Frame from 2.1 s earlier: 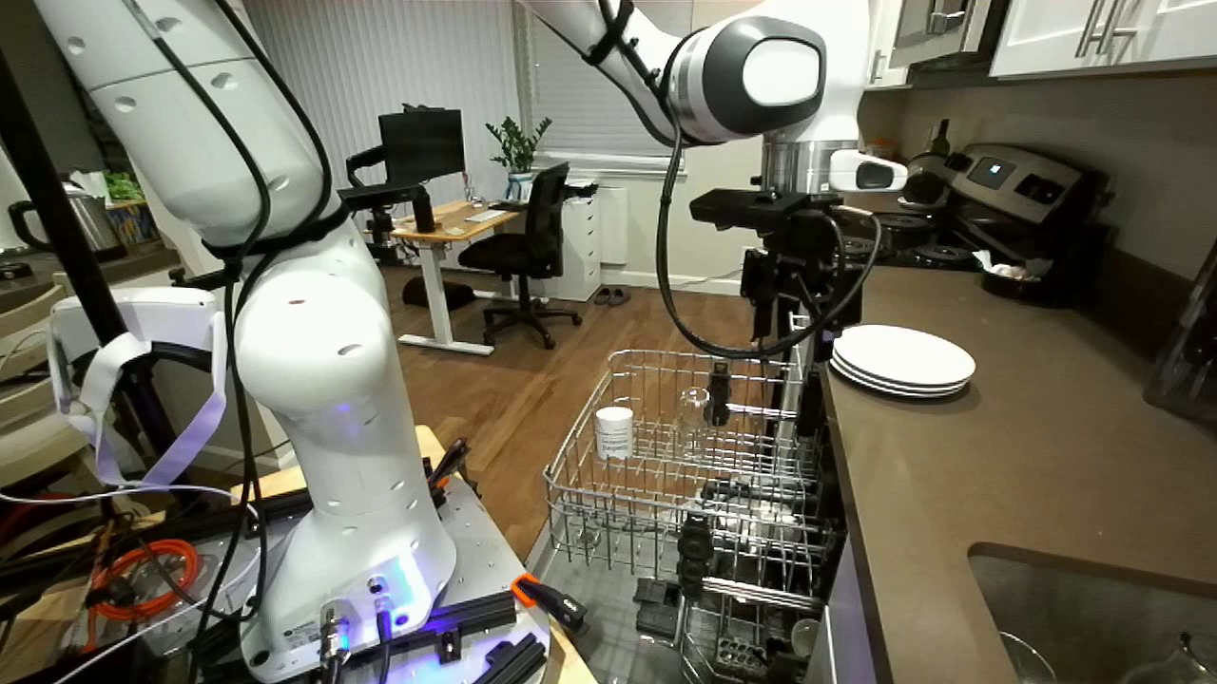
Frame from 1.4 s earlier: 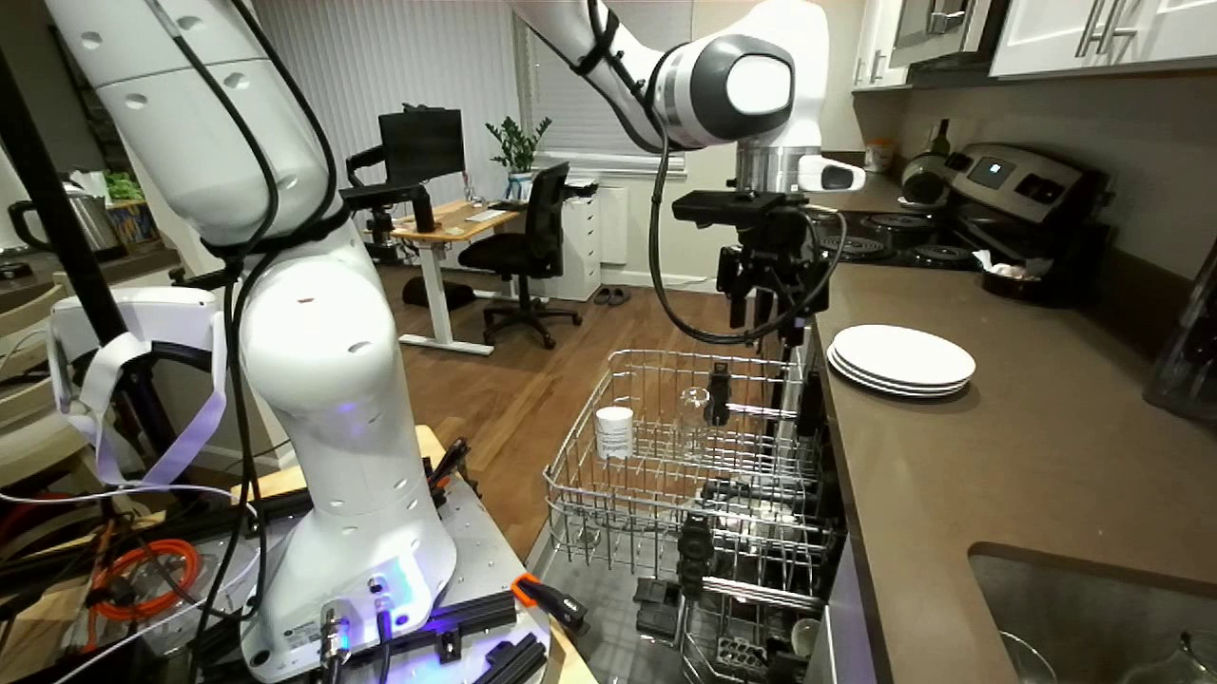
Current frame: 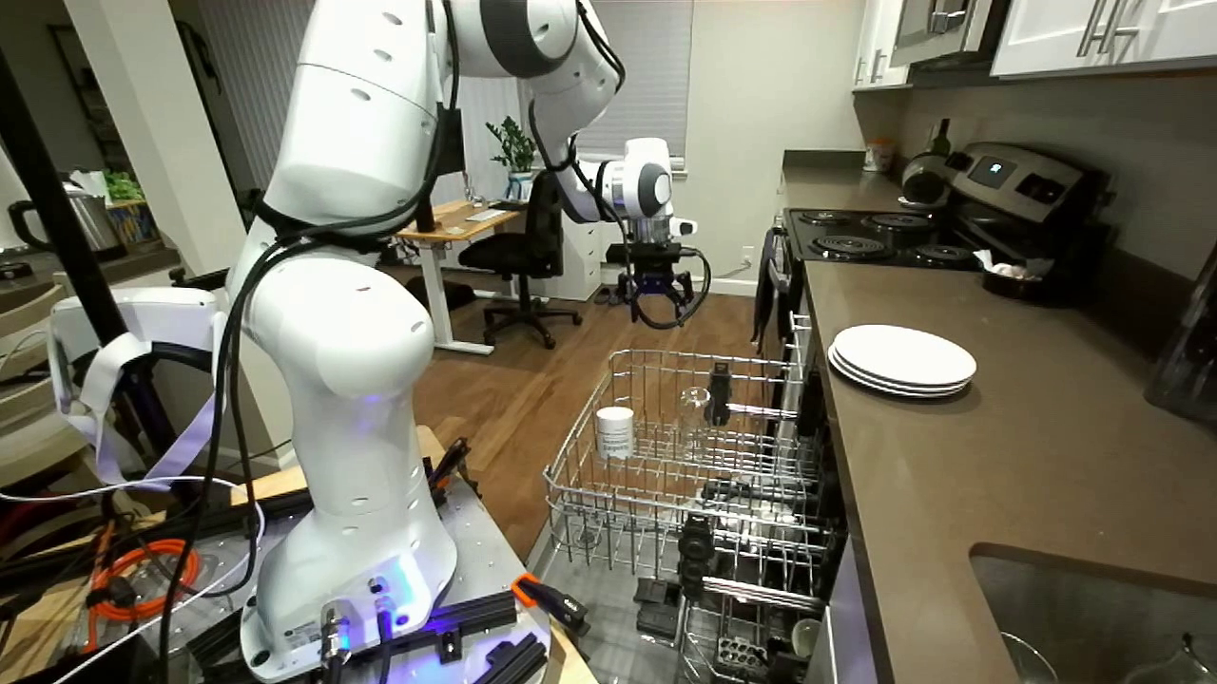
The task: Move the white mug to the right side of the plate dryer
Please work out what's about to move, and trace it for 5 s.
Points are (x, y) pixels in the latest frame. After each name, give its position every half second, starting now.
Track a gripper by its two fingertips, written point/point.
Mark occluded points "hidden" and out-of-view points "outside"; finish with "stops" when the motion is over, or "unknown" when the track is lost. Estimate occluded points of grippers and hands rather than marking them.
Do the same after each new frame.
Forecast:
gripper: (677, 323)/(637, 322) (657, 351)/(619, 349) (632, 377)/(594, 373) (631, 382)/(597, 379) (627, 388)/(608, 386) (625, 404)/(604, 400) (624, 404)/(604, 399) (627, 401)/(606, 396) (625, 409)/(606, 404) (626, 408)/(606, 403) (643, 375)/(606, 366)

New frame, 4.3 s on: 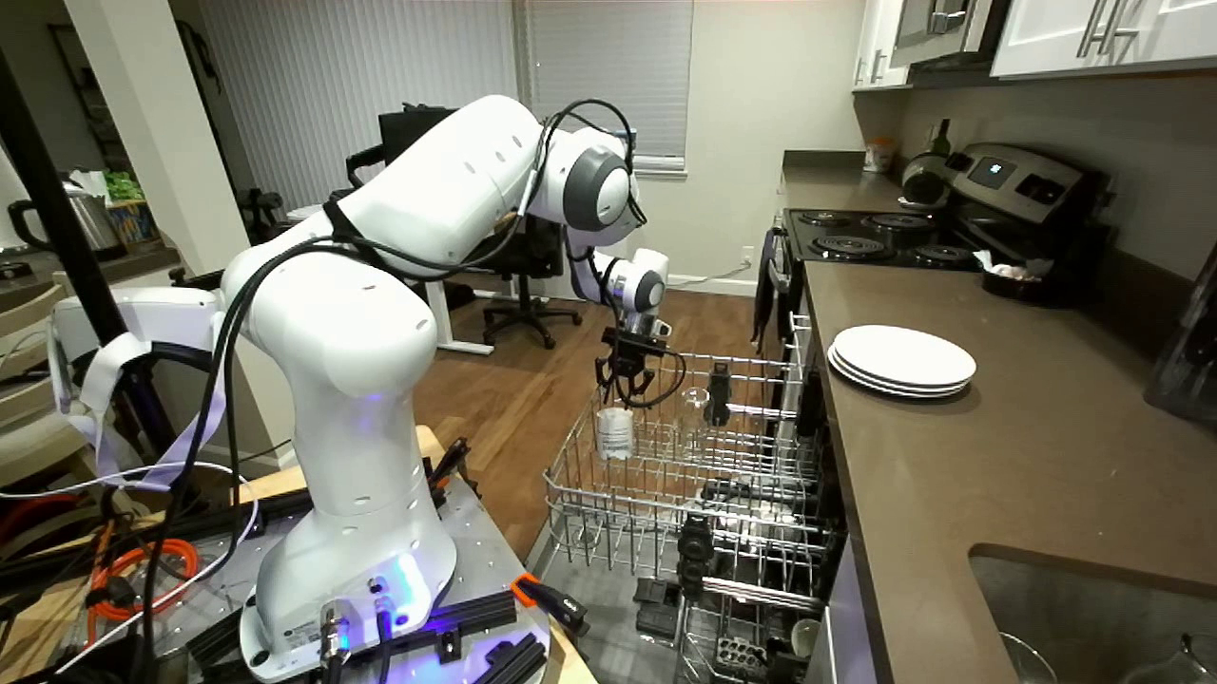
gripper: (625, 409)/(606, 404) (638, 386)/(607, 378) (641, 374)/(605, 365) (640, 378)/(604, 369) (643, 394)/(608, 386) (638, 408)/(611, 401) (630, 411)/(620, 409) (632, 415)/(617, 411) (630, 419)/(614, 414) (622, 418)/(615, 416) (627, 407)/(620, 405)

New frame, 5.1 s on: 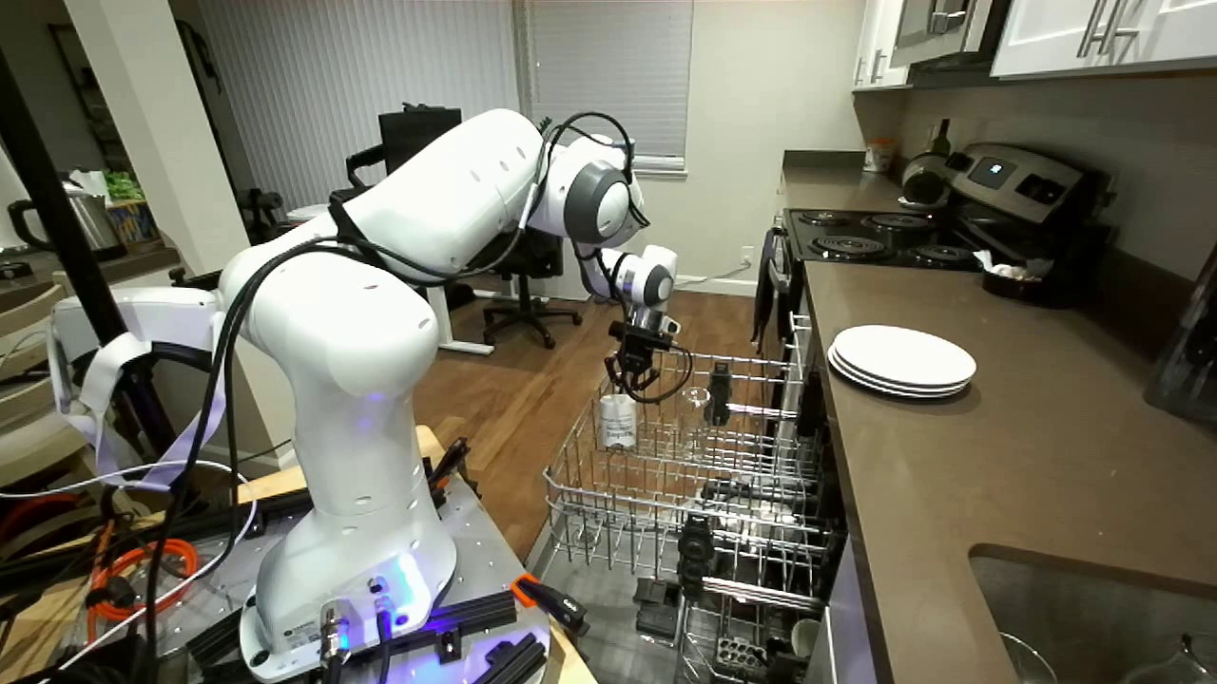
white mug: (618, 420) (626, 408) (634, 397) (642, 386) (651, 386) (667, 397) (686, 413) (708, 436) (716, 459) (713, 478) (711, 492)
gripper: (627, 405)/(620, 403) (632, 385)/(625, 384) (647, 369)/(640, 367) (653, 368)/(646, 367) (665, 365)/(658, 364) (674, 375)/(666, 373) (705, 390)/(697, 388) (736, 414)/(728, 411) (740, 436)/(733, 432) (737, 459)/(730, 454) (733, 472)/(727, 468)

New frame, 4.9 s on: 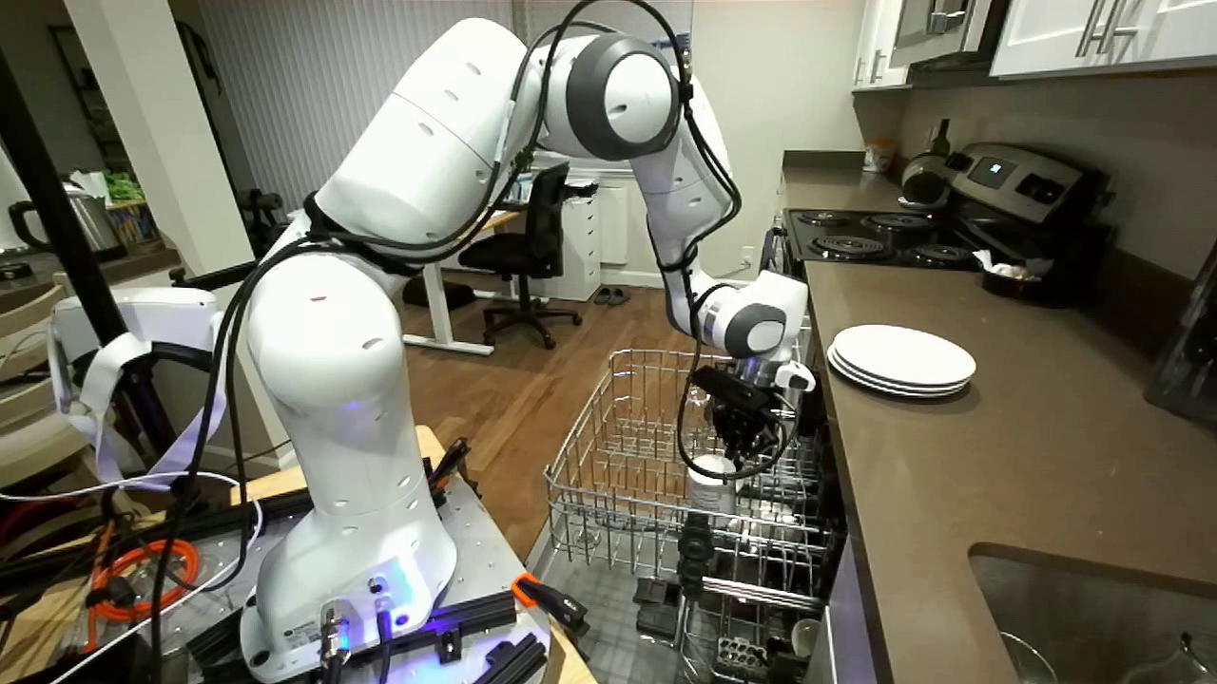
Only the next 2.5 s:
gripper: (735, 470)/(728, 466) (732, 484)/(726, 479) (731, 485)/(718, 475) (729, 451)/(698, 432) (717, 412)/(679, 393) (707, 395)/(668, 377)

